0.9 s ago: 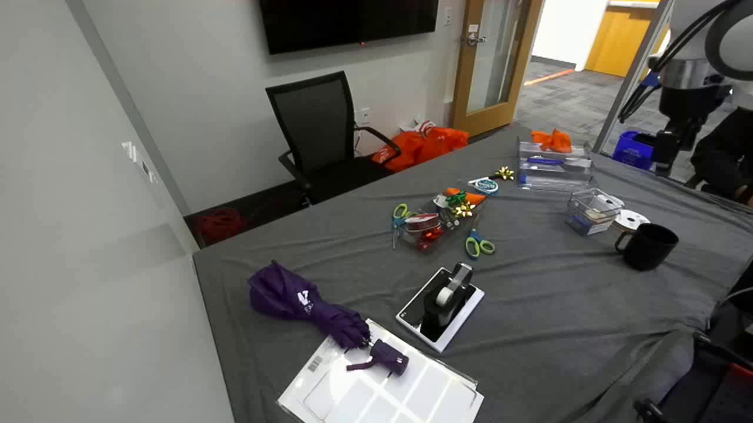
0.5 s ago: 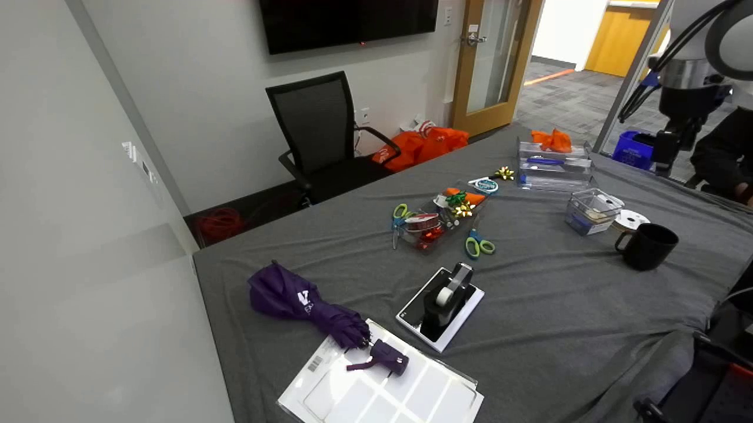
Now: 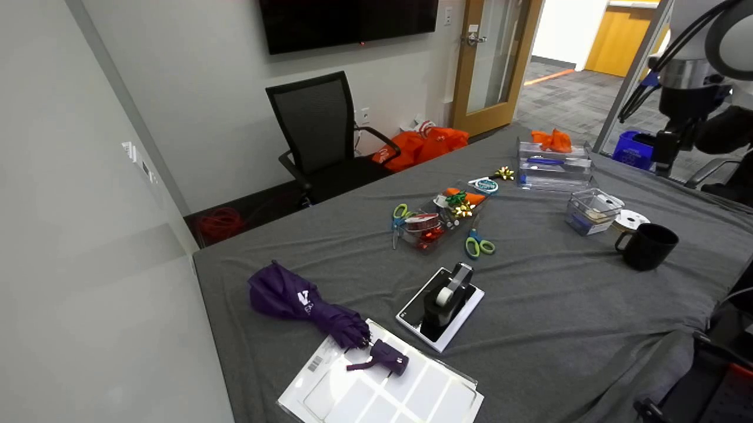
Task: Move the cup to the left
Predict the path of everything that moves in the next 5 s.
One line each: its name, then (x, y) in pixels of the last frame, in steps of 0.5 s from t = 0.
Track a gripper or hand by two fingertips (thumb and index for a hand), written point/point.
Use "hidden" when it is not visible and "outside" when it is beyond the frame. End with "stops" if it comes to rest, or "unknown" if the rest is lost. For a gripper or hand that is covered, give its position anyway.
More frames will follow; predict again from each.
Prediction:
black mug: (647, 247) (647, 247) (647, 247) (647, 247) (647, 247) (647, 247) (647, 247) (647, 247) (647, 247) (622, 248) (597, 250)
human hand: outside (748, 121)/(751, 132) (747, 137)/(750, 146) outside outside outside outside outside outside outside outside
gripper: (682, 148)/(663, 172) (672, 151)/(655, 173) (644, 180)/(634, 196) (638, 203)/(636, 218) (636, 212)/(637, 229) (632, 221)/(634, 240) (629, 232)/(631, 250) (623, 240)/(624, 249) (622, 242)/(622, 245) (609, 230)/(608, 233) (580, 227)/(576, 229)

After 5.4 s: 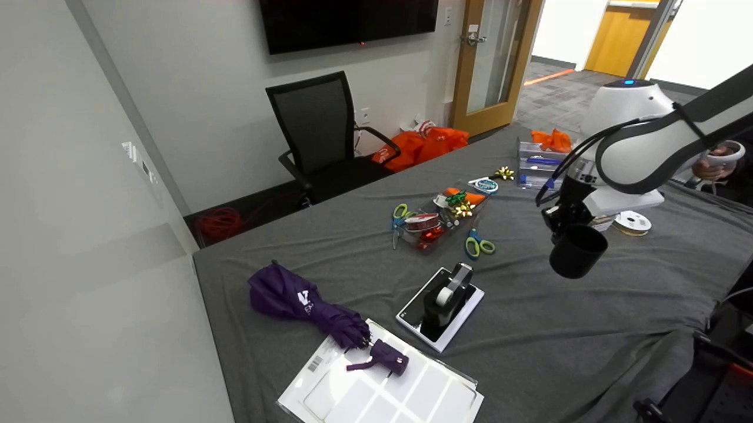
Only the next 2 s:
black mug: (576, 251) (572, 268) (569, 281) stops
human hand: (709, 156)/(724, 172) (709, 164)/(724, 179) (710, 171)/(726, 185) (720, 167)/(735, 179) (735, 150)/(748, 161)
gripper: (561, 239)/(556, 240) (560, 260)/(553, 260) (561, 270)/(555, 270) (562, 270)/(549, 270) (573, 259)/(543, 261)

